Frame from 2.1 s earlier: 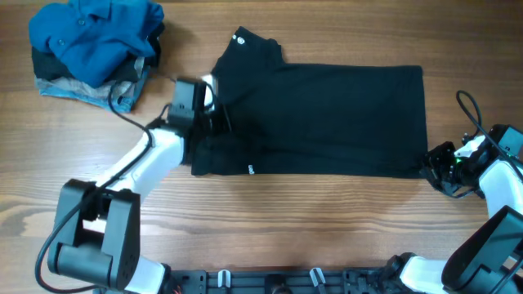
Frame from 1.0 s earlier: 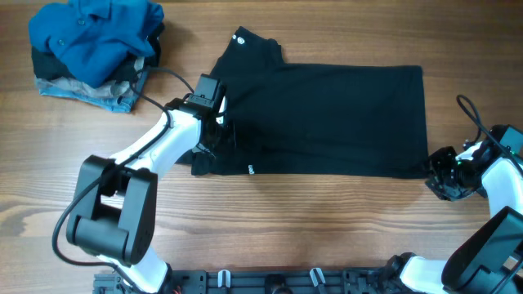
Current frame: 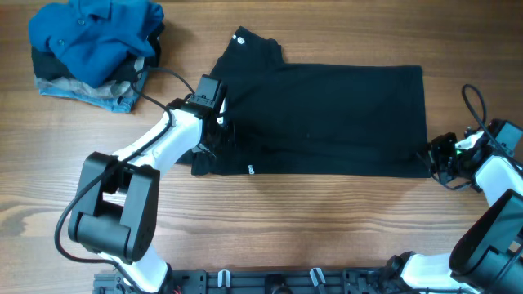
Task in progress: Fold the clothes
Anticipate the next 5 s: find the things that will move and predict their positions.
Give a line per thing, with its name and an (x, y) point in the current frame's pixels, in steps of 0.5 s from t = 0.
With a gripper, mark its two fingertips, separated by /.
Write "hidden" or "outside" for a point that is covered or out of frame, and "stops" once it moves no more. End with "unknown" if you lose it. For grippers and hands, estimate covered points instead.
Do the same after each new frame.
robot's right gripper: (418, 150)/(418, 150) (423, 131)/(428, 150) (402, 161)/(403, 162) (394, 153)/(394, 154) (385, 158)/(385, 158) (389, 160)/(389, 160) (398, 122)/(398, 122) (362, 164)/(362, 164) (367, 140)/(367, 140) (368, 129)/(369, 131) (376, 131)/(377, 132)

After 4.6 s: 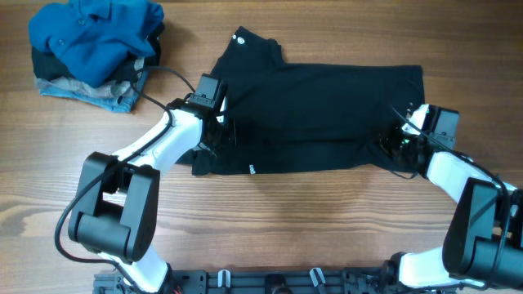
robot's left gripper: (223, 143)/(228, 142) (223, 143)/(228, 142) (223, 144)/(228, 143) (222, 144)/(228, 144) (222, 144)/(228, 144) (222, 144)/(228, 143) (222, 146)/(227, 146) (211, 125)/(228, 124) (187, 166)/(208, 161) (188, 169)/(210, 163) (199, 173)/(209, 169)
robot's right gripper: (371, 132)/(373, 134) (374, 141)/(374, 141) (385, 155)/(385, 156) (392, 150)/(396, 154) (371, 157)/(371, 157) (375, 123)/(375, 123) (400, 151)/(402, 152) (407, 139)/(429, 159) (424, 163)/(440, 187) (428, 171)/(430, 174) (426, 173)/(428, 176)

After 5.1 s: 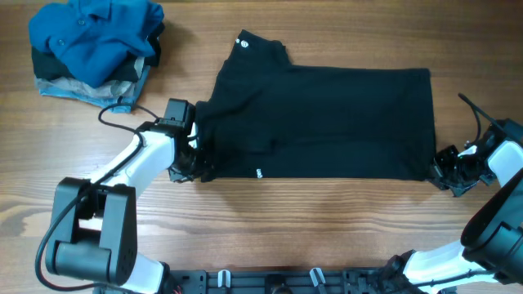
black t-shirt: (315, 118) (295, 146) (285, 153) (285, 153) (285, 153) (285, 153) (285, 153) (285, 153) (285, 153) (285, 153) (285, 157)
robot's left gripper: (204, 173)/(205, 173) (177, 201)/(177, 201) (159, 197)/(167, 193) (178, 86)/(200, 83) (201, 64)/(223, 64) (218, 65)/(238, 67) (226, 73)/(226, 73) (220, 72)/(220, 72) (219, 73)/(219, 73) (219, 74)/(219, 74) (210, 82)/(210, 82)
robot's right gripper: (425, 175)/(427, 178) (421, 202)/(423, 204) (441, 163)/(462, 192) (451, 118)/(468, 142) (449, 118)/(465, 141) (449, 119)/(464, 141) (426, 111)/(444, 125) (409, 101)/(425, 111) (391, 101)/(408, 110) (400, 104)/(401, 104) (401, 116)/(402, 117)

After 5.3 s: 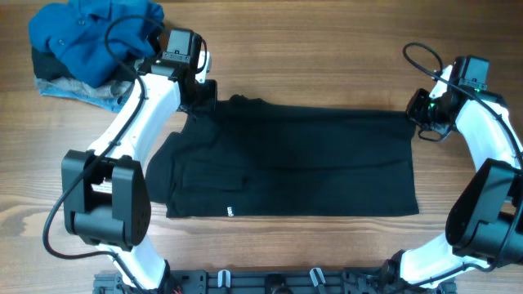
black t-shirt: (285, 161) (283, 171) (283, 176) (284, 179) (284, 179) (284, 179) (284, 180) (284, 180) (283, 180) (263, 186) (278, 181)
robot's left gripper: (204, 103)/(204, 103) (197, 140)/(197, 140) (193, 158)/(193, 158) (191, 179)/(192, 179) (192, 178)/(192, 178) (191, 179)/(191, 179) (188, 187)/(189, 187) (193, 176)/(193, 176) (201, 175)/(202, 175) (177, 179)/(188, 176) (170, 159)/(187, 153)
robot's right gripper: (409, 116)/(410, 116) (415, 137)/(417, 138) (419, 150)/(420, 151) (414, 156)/(426, 161) (396, 141)/(422, 155) (398, 170)/(406, 176) (404, 172)/(408, 175) (405, 168)/(416, 176) (398, 158)/(420, 177) (389, 161)/(415, 179) (372, 167)/(386, 176)

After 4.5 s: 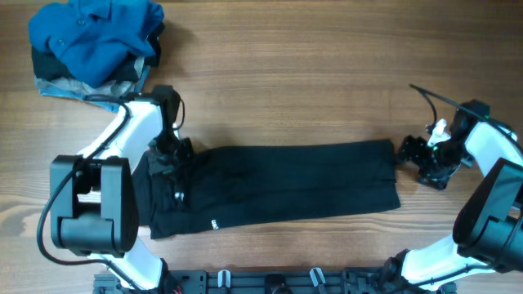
black t-shirt: (263, 186) (278, 181) (293, 176) (306, 171) (285, 178) (273, 180) stops
robot's left gripper: (177, 179)/(188, 176) (170, 159)/(187, 153) (169, 156)/(186, 151) (166, 140)/(183, 135) (165, 140)/(183, 135) (165, 140)/(183, 135) (165, 140)/(183, 135) (165, 138)/(184, 133) (165, 138)/(184, 133) (164, 137)/(186, 131) (159, 139)/(190, 130)
robot's right gripper: (389, 161)/(415, 179) (372, 167)/(386, 176) (390, 166)/(391, 167) (423, 131)/(423, 132) (354, 143)/(355, 143) (312, 152)/(313, 152) (311, 146)/(323, 150) (333, 159)/(334, 159) (301, 183)/(301, 183) (318, 164)/(318, 164) (302, 171)/(302, 171)

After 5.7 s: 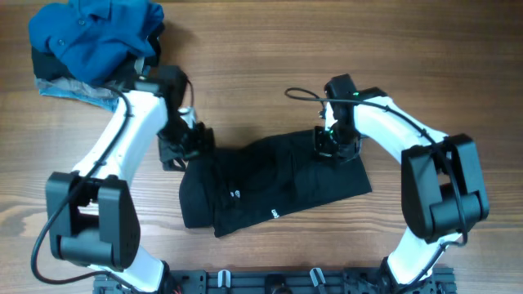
black t-shirt: (274, 180) (283, 174) (289, 170) (290, 170) (302, 168) (289, 165) (278, 162) (272, 160) (272, 160) (274, 161) (276, 162)
robot's left gripper: (188, 170)/(217, 161) (211, 177)/(235, 170) (196, 181)/(230, 171) (201, 183)/(231, 170) (230, 177)/(251, 171) (237, 184)/(238, 184) (201, 149)/(210, 146) (163, 150)/(197, 141) (185, 148)/(212, 142) (213, 162)/(232, 158) (217, 165)/(233, 160)
robot's right gripper: (319, 160)/(319, 160) (336, 142)/(336, 142) (339, 131)/(354, 136) (340, 135)/(354, 139) (339, 134)/(354, 138) (339, 135)/(354, 138) (339, 136)/(354, 140) (339, 136)/(355, 141) (339, 136)/(355, 141) (340, 138)/(354, 142) (341, 162)/(344, 163)

